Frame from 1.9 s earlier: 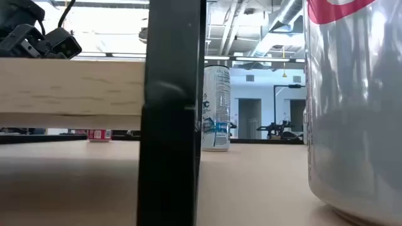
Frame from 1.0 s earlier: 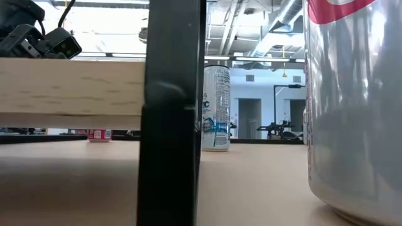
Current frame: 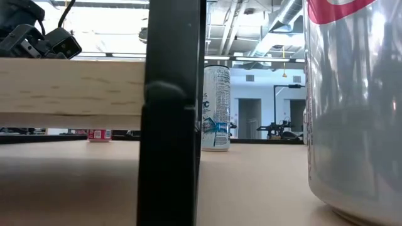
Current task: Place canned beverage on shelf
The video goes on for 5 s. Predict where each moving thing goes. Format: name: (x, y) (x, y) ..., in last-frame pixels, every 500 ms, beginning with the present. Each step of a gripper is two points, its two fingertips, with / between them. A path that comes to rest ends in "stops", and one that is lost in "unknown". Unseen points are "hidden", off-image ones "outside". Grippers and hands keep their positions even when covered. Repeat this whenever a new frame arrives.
robot's left gripper: (99, 84)/(99, 84) (106, 78)/(106, 78) (117, 56)/(117, 56) (99, 30)/(99, 30) (21, 3)/(21, 3) outside (1, 22)/outside outside outside outside outside
robot's right gripper: (339, 44)/(338, 46) (337, 44)/(336, 46) (319, 40)/(318, 41) (331, 2)/(330, 3) outside outside outside (254, 4)/(253, 4) stops

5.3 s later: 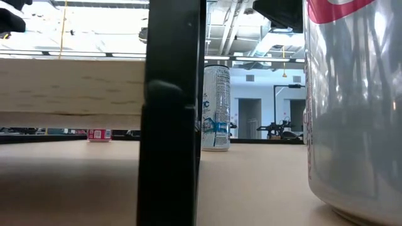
Celsius Arctic Vibe can: hidden hidden (67, 25) (100, 25) (116, 26) (126, 28) (129, 28) (131, 28) (130, 28) (134, 28) (139, 28)
robot's left gripper: outside outside (64, 11)/outside outside (131, 2)/outside (138, 13)/outside (142, 15)/outside (139, 9)/outside (137, 7)/outside (145, 3)/outside outside
robot's right gripper: (254, 5)/(253, 6) (254, 5)/(253, 5) (253, 3)/(253, 4) outside outside outside outside outside outside outside outside

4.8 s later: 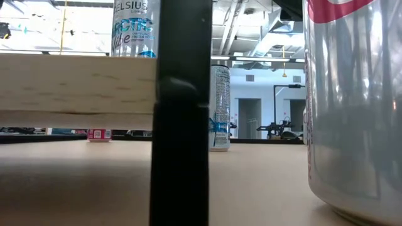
Celsius can with blue palm trees: (215, 108) (215, 108) (215, 108) (215, 108) (215, 108) (215, 108) (203, 85) hidden (97, 105) (98, 110) (98, 110)
robot's left gripper: outside (206, 10)/outside (222, 51)/(224, 40) (226, 61)/(222, 50) (228, 75)/(226, 67) (226, 80)/(224, 74) (201, 48)/(203, 41) (120, 53)/(131, 48) (106, 77)/(119, 75) (107, 77)/(126, 73) (135, 44)/(137, 34)
robot's right gripper: outside (264, 4)/(263, 4) (259, 30)/(258, 30) (258, 29)/(258, 29) (258, 29)/(258, 29) (258, 30)/(257, 30) (258, 31)/(257, 31) (258, 26)/(257, 27) (257, 23)/(256, 23) stops

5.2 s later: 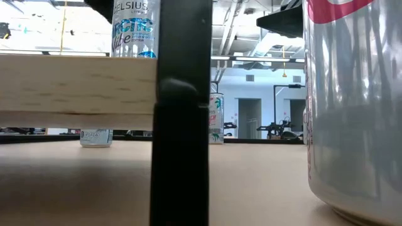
Celsius can with blue palm trees: (98, 110) (98, 110) (98, 110) (98, 110) (81, 84) (60, 52) (39, 19) (60, 16) (90, 20) (113, 16) (89, 21)
robot's left gripper: (141, 37)/(131, 30) (125, 64)/(113, 60) (116, 76)/(103, 72) (115, 81)/(101, 78) (114, 81)/(101, 78) (117, 64)/(109, 59) outside outside outside outside outside

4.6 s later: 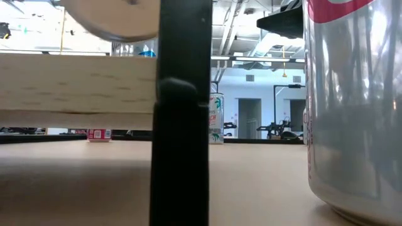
Celsius can with blue palm trees: (117, 14) (79, 23) (65, 26) (62, 27) (60, 28) (59, 28) (60, 28) (67, 29) (74, 29) (80, 30) (76, 30)

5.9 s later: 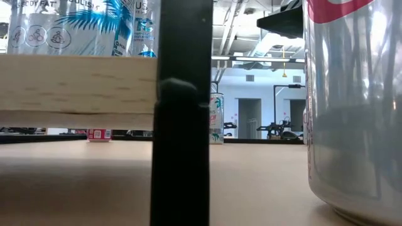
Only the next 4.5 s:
robot's right gripper: (257, 23)/(256, 24) (257, 23)/(256, 23) (257, 23)/(256, 23) (257, 24)/(256, 24) (257, 23)/(256, 24) (257, 24)/(257, 24) (257, 24)/(257, 24) (257, 24)/(257, 24) (257, 19)/(256, 20) (240, 12)/(240, 12)

